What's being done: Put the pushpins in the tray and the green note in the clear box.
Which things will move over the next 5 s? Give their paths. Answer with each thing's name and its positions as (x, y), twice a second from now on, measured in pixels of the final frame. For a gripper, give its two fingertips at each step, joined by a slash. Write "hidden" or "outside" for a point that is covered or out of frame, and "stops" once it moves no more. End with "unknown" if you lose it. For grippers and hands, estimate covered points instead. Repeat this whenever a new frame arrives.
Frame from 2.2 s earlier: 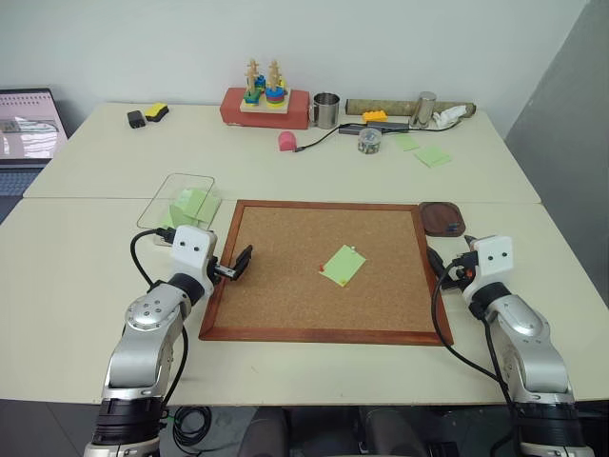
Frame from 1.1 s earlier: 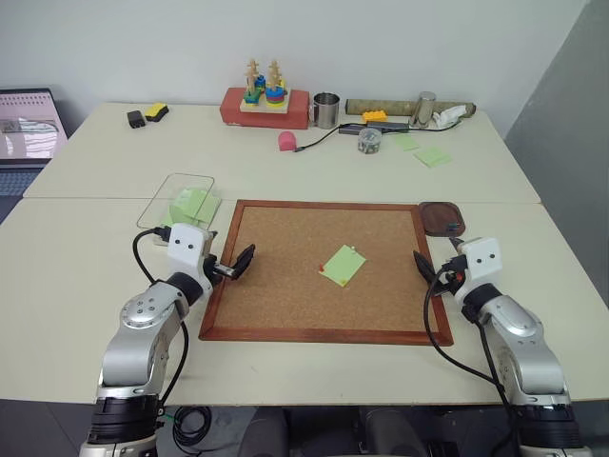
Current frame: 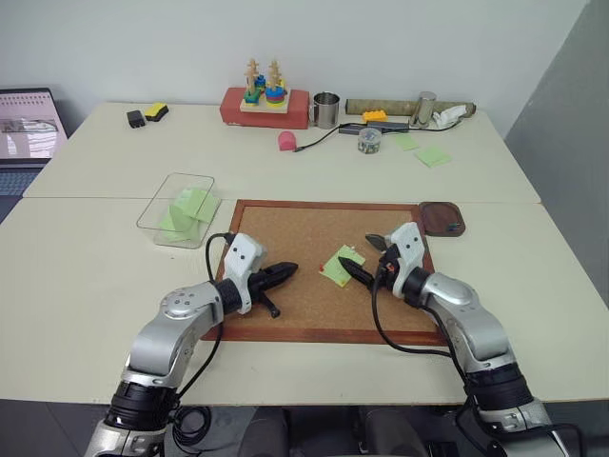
white pushpin: (353, 248) (353, 248) (353, 248) (351, 238) (350, 230) hidden hidden hidden (446, 212) stops
left gripper: (298, 267)/(294, 264) (303, 273)/(300, 271) (304, 273)/(302, 271) (304, 273)/(302, 271) (304, 273)/(302, 271) (303, 274)/(301, 272) stops
right gripper: (338, 257)/(365, 236) (337, 253)/(357, 238) (341, 250)/(351, 243) (344, 238)/(349, 234) (367, 218)/(371, 215) (417, 208)/(421, 205) (434, 209)/(440, 204) (393, 240)/(405, 226) (326, 291)/(344, 262) (328, 279)/(343, 258) (332, 264)/(340, 251)

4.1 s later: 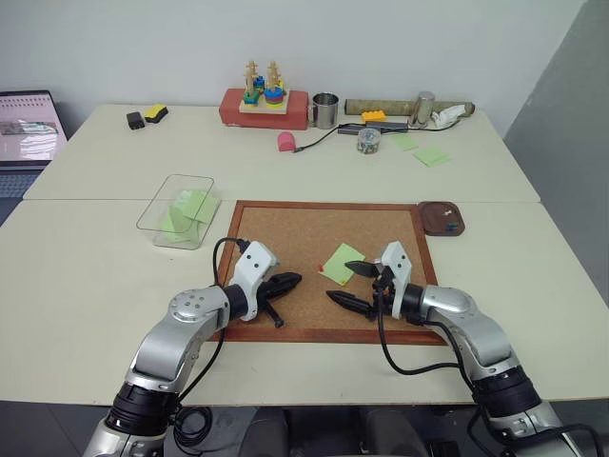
yellow pushpin: (343, 282) hidden hidden hidden hidden hidden hidden hidden (440, 215) stops
red pushpin: (321, 268) (321, 268) (321, 268) (321, 268) (321, 268) (321, 268) (321, 268) (321, 268) (320, 268) (322, 253) (330, 230)
green paper note: (343, 266) (341, 264) (339, 262) (338, 260) (338, 260) (338, 260) (338, 260) (338, 260) (337, 259) (342, 244) (354, 220)
left gripper: (302, 277)/(300, 275) (301, 277)/(299, 276) (301, 278)/(298, 276) (301, 278)/(298, 276) (300, 279)/(297, 277) (300, 280)/(297, 277) (299, 280)/(297, 278) (298, 281)/(296, 278) (298, 281)/(296, 279) (298, 281)/(296, 279) (302, 266)/(296, 263)
right gripper: (325, 291)/(344, 264) (329, 276)/(342, 257) (332, 261)/(340, 250) (339, 245)/(342, 241) (382, 227)/(385, 223) (424, 208)/(429, 206) (384, 230)/(395, 221) (335, 257)/(347, 240) (307, 271)/(316, 256) (314, 254)/(317, 250) (324, 232)/(326, 227)

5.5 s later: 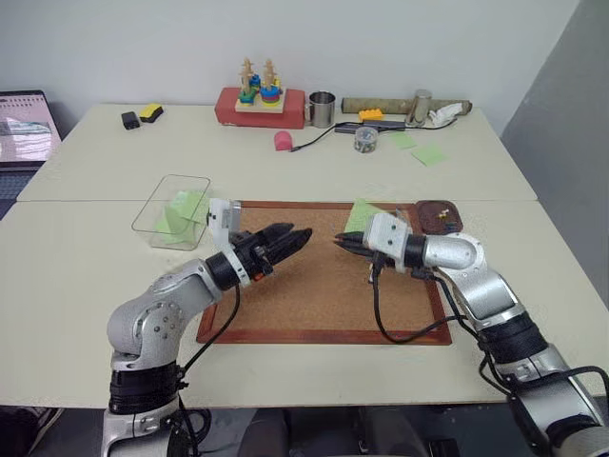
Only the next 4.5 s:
red pushpin: (340, 240) (329, 269) (321, 276) (318, 264) (317, 248) hidden hidden hidden hidden hidden
green paper note: (364, 220) (349, 242) (346, 248) (327, 241) (309, 231) (334, 237) (360, 242) (336, 217) (244, 197) (173, 207)
left gripper: (312, 229)/(294, 224) (339, 243)/(319, 229) (343, 247)/(333, 238) (325, 235)/(319, 231) (308, 224)/(305, 222) (335, 231)/(330, 227) (362, 238)/(354, 232) (337, 211)/(330, 208) (249, 192)/(241, 191) (173, 180)/(153, 181)
right gripper: (333, 242)/(335, 236) (324, 273)/(324, 268) (317, 280)/(315, 274) (315, 267)/(313, 262) (315, 250)/(313, 244) (375, 229)/(377, 224) (436, 208)/(441, 205) (419, 192)/(445, 180) (367, 208)/(392, 181) (321, 228)/(339, 189)

